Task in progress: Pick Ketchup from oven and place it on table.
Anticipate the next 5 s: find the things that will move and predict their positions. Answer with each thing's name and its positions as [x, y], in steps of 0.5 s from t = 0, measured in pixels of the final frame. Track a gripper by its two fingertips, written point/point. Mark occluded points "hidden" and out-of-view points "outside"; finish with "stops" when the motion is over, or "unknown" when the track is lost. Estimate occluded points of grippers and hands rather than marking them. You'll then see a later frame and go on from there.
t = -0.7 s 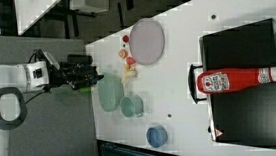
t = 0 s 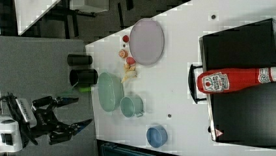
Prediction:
red ketchup bottle: [236, 80] [236, 80] [236, 80] [238, 80] [242, 81] [246, 81] [245, 80] [197, 70] [144, 66] [118, 66] [140, 74]
black two-finger gripper: [78, 100]/[92, 120] [127, 87]/[141, 111] [176, 75]/[188, 103] [206, 67]/[211, 97] [213, 70]/[217, 95] [217, 70]/[220, 94] [216, 70]/[220, 93] [174, 63]/[183, 86] [127, 64]/[141, 83] [104, 70]/[122, 83] [127, 78]/[142, 90]

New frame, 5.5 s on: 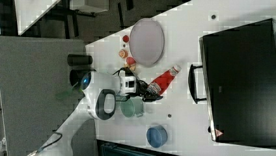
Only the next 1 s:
red ketchup bottle: [163, 82] [169, 82] [175, 83]
black two-finger gripper: [151, 86]/[163, 97] [148, 83]/[159, 95] [145, 80]/[155, 93]

